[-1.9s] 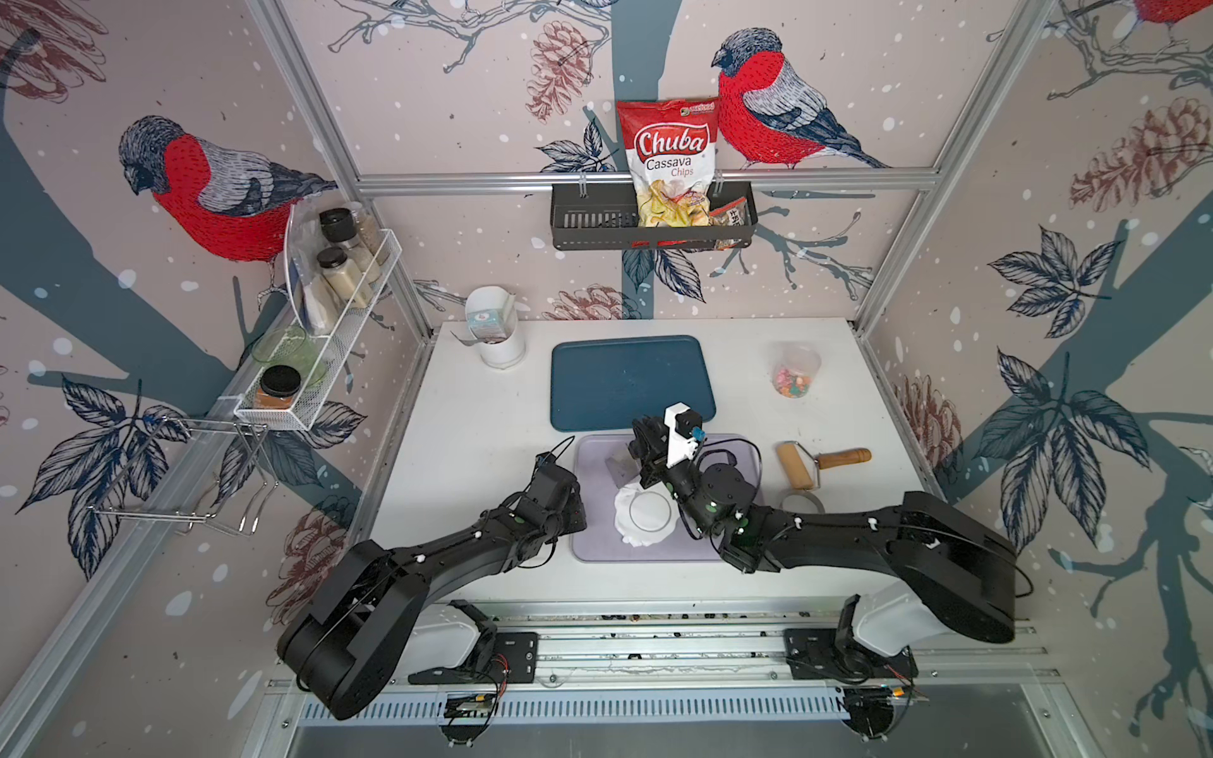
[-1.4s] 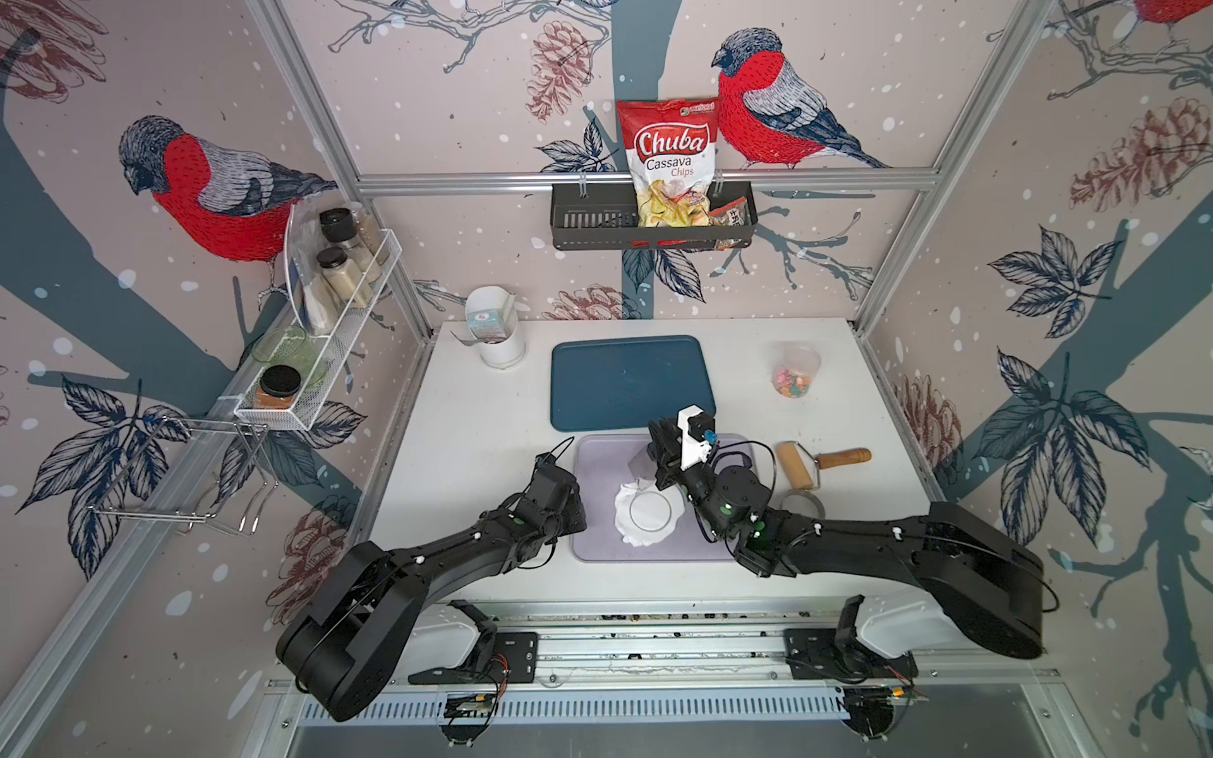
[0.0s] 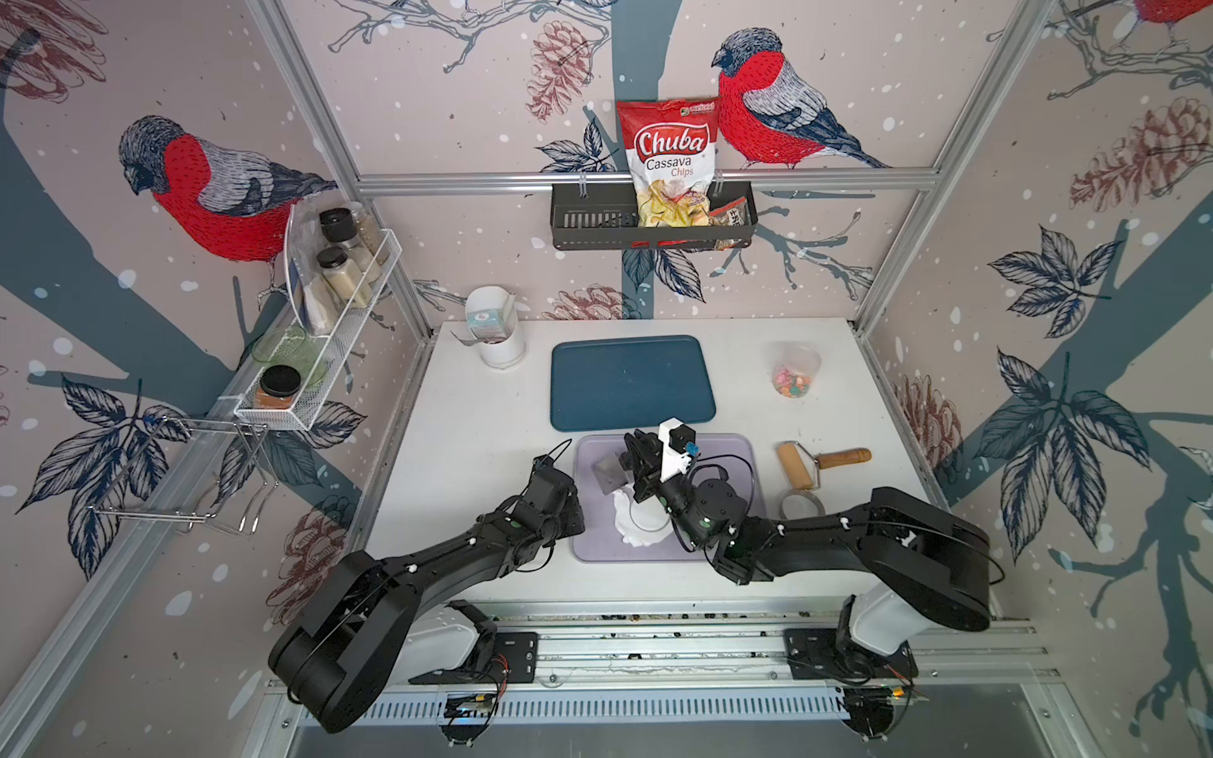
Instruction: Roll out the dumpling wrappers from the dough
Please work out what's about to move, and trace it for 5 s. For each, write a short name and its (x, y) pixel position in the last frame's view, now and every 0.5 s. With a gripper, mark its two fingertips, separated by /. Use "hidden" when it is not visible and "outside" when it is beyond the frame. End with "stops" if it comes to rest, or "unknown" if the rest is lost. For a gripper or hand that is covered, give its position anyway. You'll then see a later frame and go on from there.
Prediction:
metal spatula with black handle: (627, 464) (654, 430) (654, 453) (646, 466) (642, 478) (640, 483) (644, 467) (649, 463) (645, 458) (640, 453) (637, 448)
robot's left gripper: (572, 512)/(577, 511) (568, 505)/(576, 503) (567, 498)/(575, 496) (568, 500)/(573, 499) (569, 499)/(572, 498) (570, 499)/(572, 498) (567, 493)/(573, 491) stops
robot's right gripper: (626, 436)/(634, 432) (654, 396)/(662, 394) (650, 418)/(657, 415) (642, 433)/(649, 430) (642, 450)/(648, 446) (637, 465)/(643, 460) (649, 437)/(654, 433) (645, 437)/(651, 433) (633, 463)/(639, 458) (639, 441)/(645, 436) (626, 413)/(633, 409)

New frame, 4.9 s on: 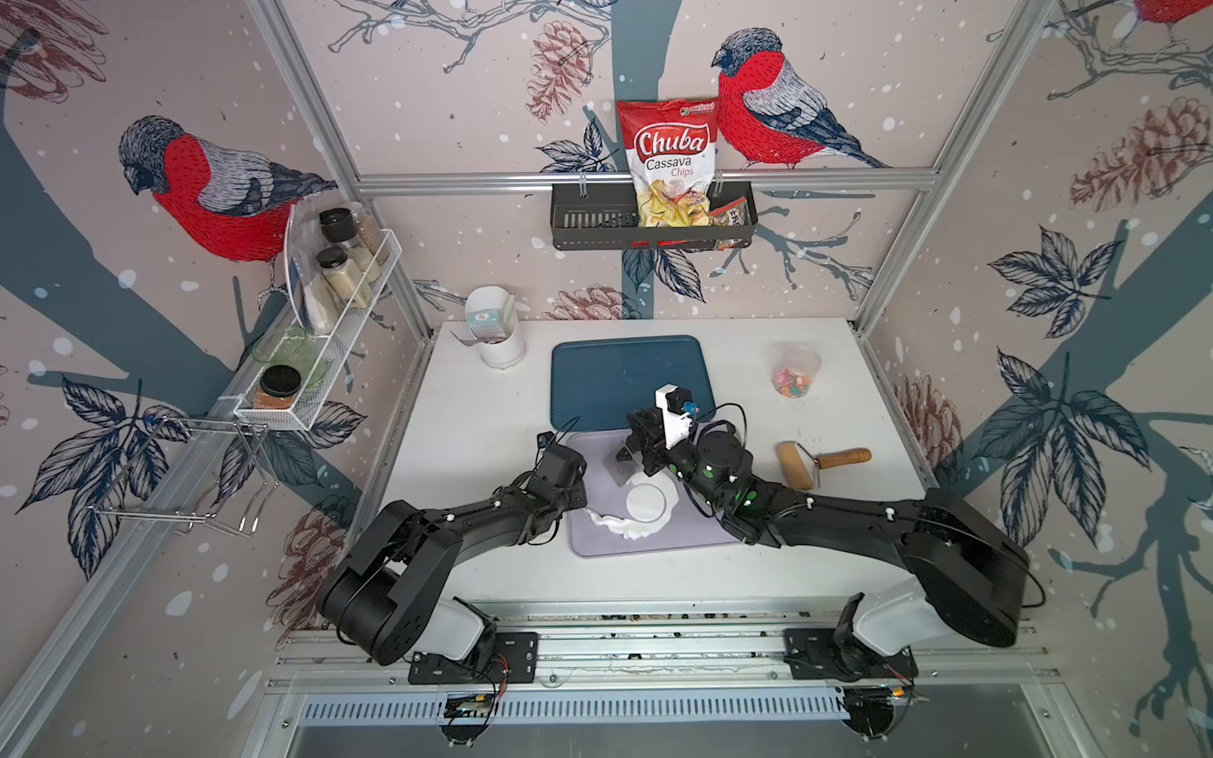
metal spatula with black handle: (637, 449) (637, 445) (663, 439) (670, 434) (639, 434) (659, 435) (663, 436) (656, 437) (653, 437) (670, 436) (687, 435)
robot's right gripper: (628, 416)/(635, 412) (631, 409)/(639, 405) (666, 403)/(674, 401) (682, 382)/(691, 380) (625, 400)/(633, 397) (650, 403)/(658, 400) (693, 391)/(701, 390) (631, 398)/(639, 395) (655, 401)/(664, 400) (694, 402)/(702, 402) (723, 392)/(732, 392)

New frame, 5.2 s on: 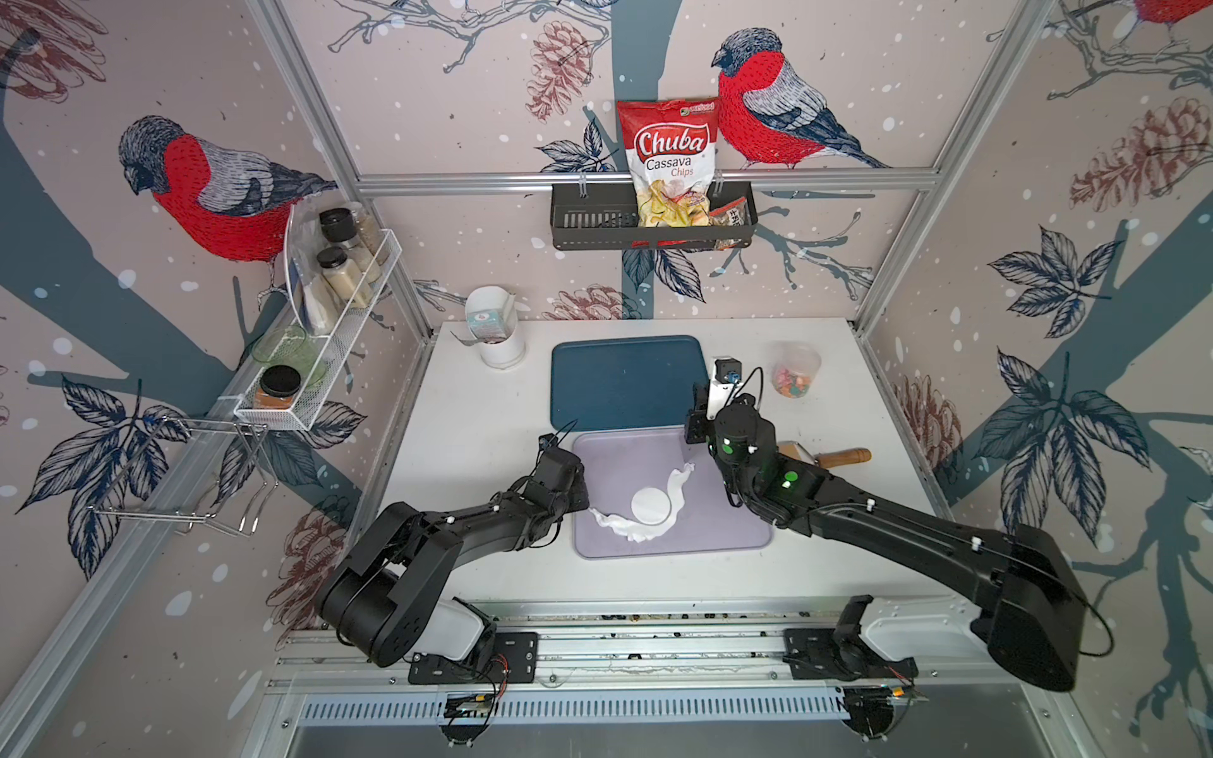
metal spatula with black handle: (694, 434) (682, 438) (682, 446) (701, 456) (717, 461) (724, 461) (723, 448) (726, 454) (721, 456) (720, 463) (725, 469)
robot's right gripper: (696, 385)/(705, 384) (665, 396)/(674, 395) (687, 409)/(695, 409) (716, 420)/(724, 421) (732, 423)/(741, 425) (721, 412)/(731, 412) (753, 403)/(759, 404) (741, 407)/(746, 408) (736, 416)/(741, 417) (734, 424)/(740, 425) (737, 440)/(743, 441)

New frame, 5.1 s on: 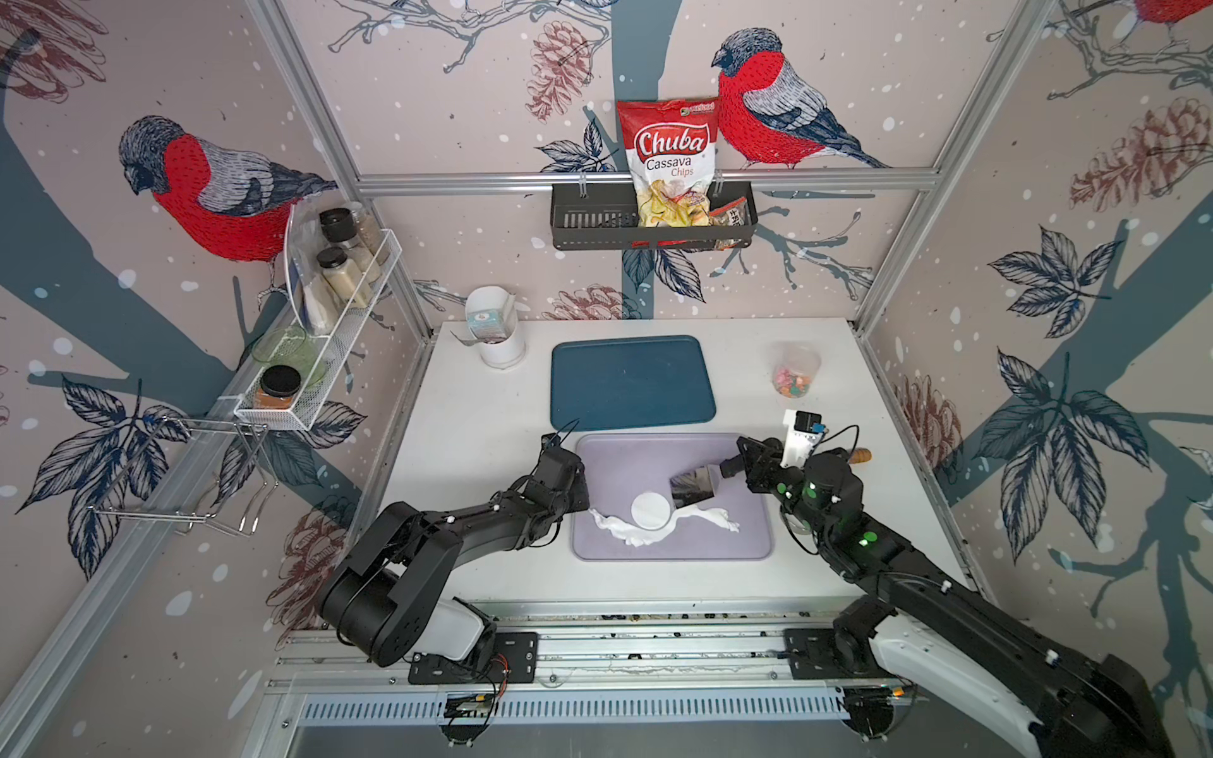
metal spatula with black handle: (726, 470) (722, 481) (726, 495) (728, 485) (730, 476) (732, 468) stops
robot's right gripper: (738, 443)/(744, 444) (737, 453)/(744, 453) (739, 464)/(745, 464) (750, 419)/(755, 422) (752, 427)/(757, 430) (750, 433)/(754, 435) (742, 433)/(746, 434) (743, 422)/(747, 424) (742, 419)/(746, 421) (746, 426)/(750, 428) (743, 433)/(746, 435)

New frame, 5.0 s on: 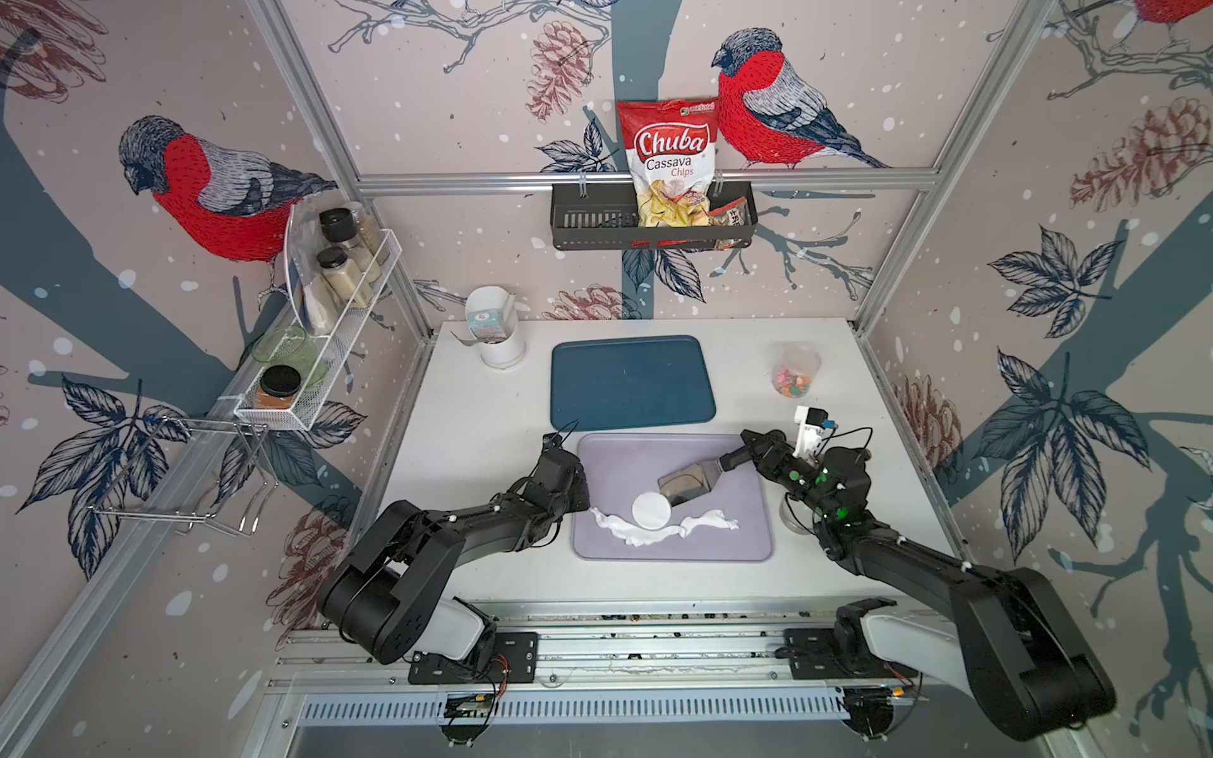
metal spatula with black handle: (724, 464) (725, 462) (726, 459) (723, 465) (718, 472) (713, 470) (712, 470) (711, 470) (707, 460) (722, 379) (705, 370)
round dough wrapper: (650, 510) (650, 510) (650, 510) (650, 510) (650, 510) (650, 510) (650, 511) (650, 512) (646, 498) (658, 402) (649, 396)
robot's left gripper: (577, 486)/(579, 485) (578, 485)/(579, 485) (578, 485)/(579, 485) (578, 485)/(579, 485) (578, 485)/(579, 485) (577, 485)/(579, 485) (578, 485)/(580, 485) (578, 485)/(580, 485) (577, 485)/(580, 485) (571, 461)/(583, 460) (562, 445)/(576, 443)
robot's right gripper: (743, 433)/(746, 435) (744, 420)/(746, 423) (749, 420)/(753, 423) (744, 437)/(747, 439) (738, 440)/(741, 442) (732, 439)/(735, 441) (734, 440)/(737, 443) (729, 438)/(731, 441) (734, 422)/(736, 426) (752, 353)/(754, 357) (710, 323)/(713, 327)

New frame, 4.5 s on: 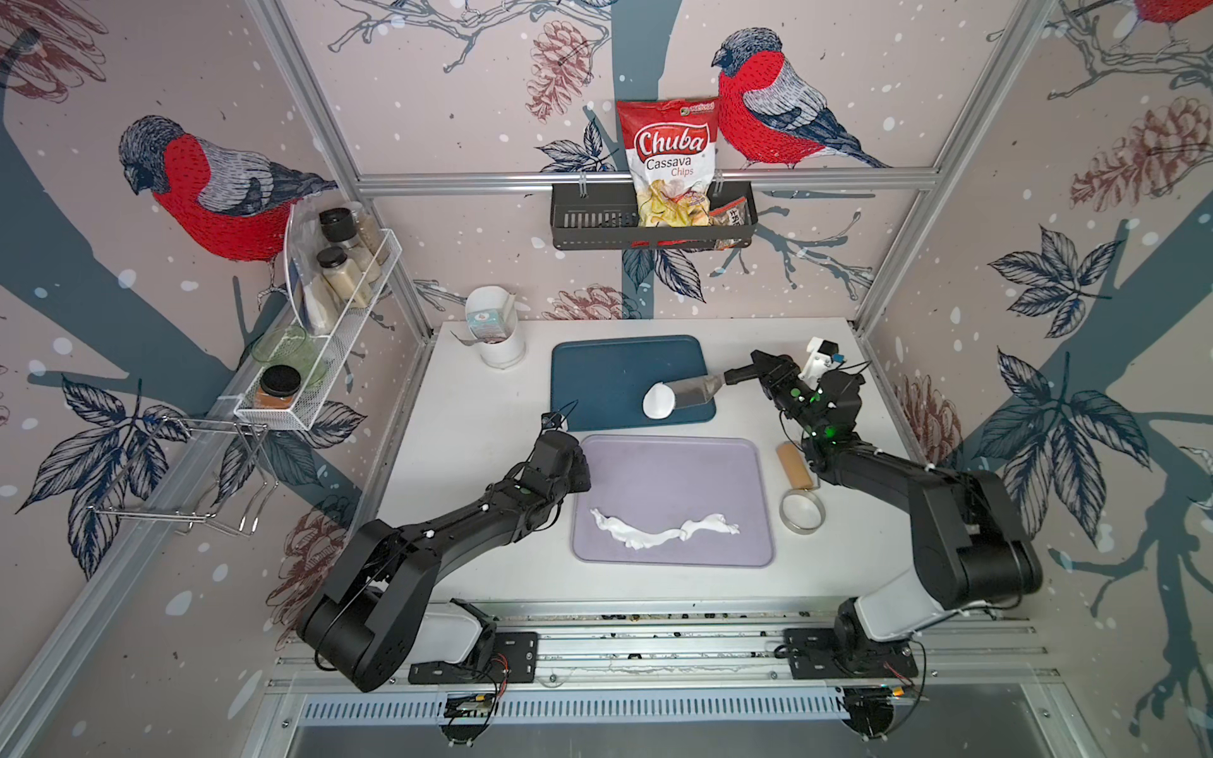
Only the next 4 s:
metal spatula with black handle: (722, 379) (705, 370) (688, 362) (712, 356) (769, 381) (801, 406) (806, 420) stops
robot's left gripper: (571, 461)/(583, 460) (562, 445)/(576, 443) (558, 447)/(571, 445) (556, 447)/(570, 445) (548, 447)/(563, 444) (544, 447)/(560, 443) (535, 443)/(563, 436) (461, 434)/(505, 413) (459, 445)/(505, 436)
robot's right gripper: (752, 353)/(754, 357) (710, 323)/(713, 327) (702, 324)/(707, 327) (718, 317)/(724, 319) (806, 352)/(810, 356) (842, 385)/(845, 390) (849, 390)/(859, 410) (871, 400)/(897, 434) (828, 418)/(872, 441)

